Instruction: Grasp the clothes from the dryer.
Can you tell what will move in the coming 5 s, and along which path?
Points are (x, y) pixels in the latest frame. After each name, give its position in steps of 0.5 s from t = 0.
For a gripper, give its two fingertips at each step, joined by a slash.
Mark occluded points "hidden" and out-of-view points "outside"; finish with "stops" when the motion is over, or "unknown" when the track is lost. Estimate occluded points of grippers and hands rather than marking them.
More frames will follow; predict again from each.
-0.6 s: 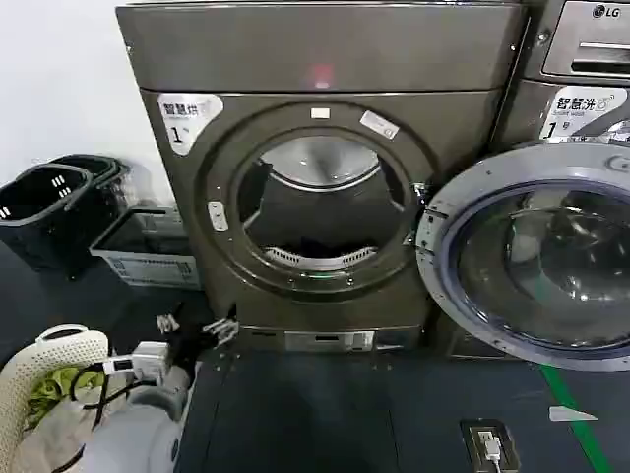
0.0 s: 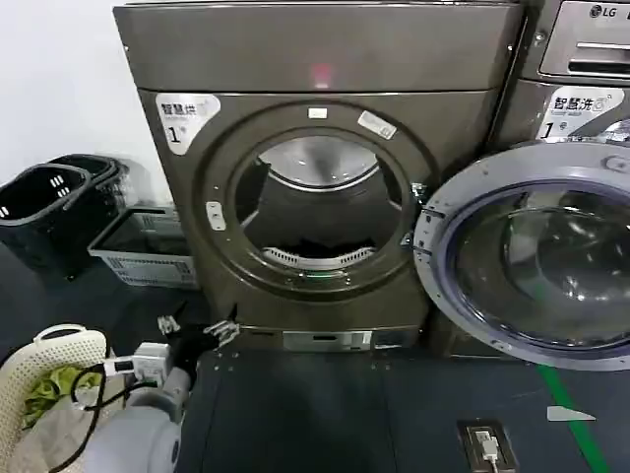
dark navy garment: (315, 252) (299, 252) (283, 252) (267, 252) (261, 254) (259, 260) (256, 272) (256, 286) (256, 301) (256, 319) (257, 333)
left gripper: (186, 301)/(236, 303) (188, 301)/(239, 304) (191, 301)/(241, 306) (195, 301)/(244, 306) (197, 300)/(247, 306) (196, 300)/(245, 306) (195, 301)/(244, 306) (195, 303)/(244, 308) (195, 304)/(245, 309) (195, 305)/(246, 309) (202, 299)/(251, 305)

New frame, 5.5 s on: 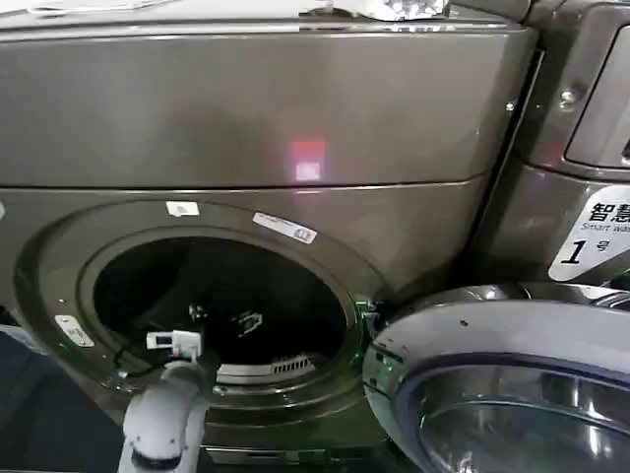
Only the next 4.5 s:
dark navy garment: (258, 343) (258, 343) (258, 343) (258, 343) (258, 343) (261, 341) (261, 328) (260, 311) (258, 299) (258, 297)
left gripper: (213, 289)/(258, 298) (225, 285)/(259, 319) (248, 291)/(250, 330) (255, 298)/(247, 333) (254, 307)/(247, 337) (252, 320)/(249, 332) (252, 302)/(253, 307) (251, 276)/(257, 279) (243, 266)/(250, 267) (241, 265)/(248, 266)

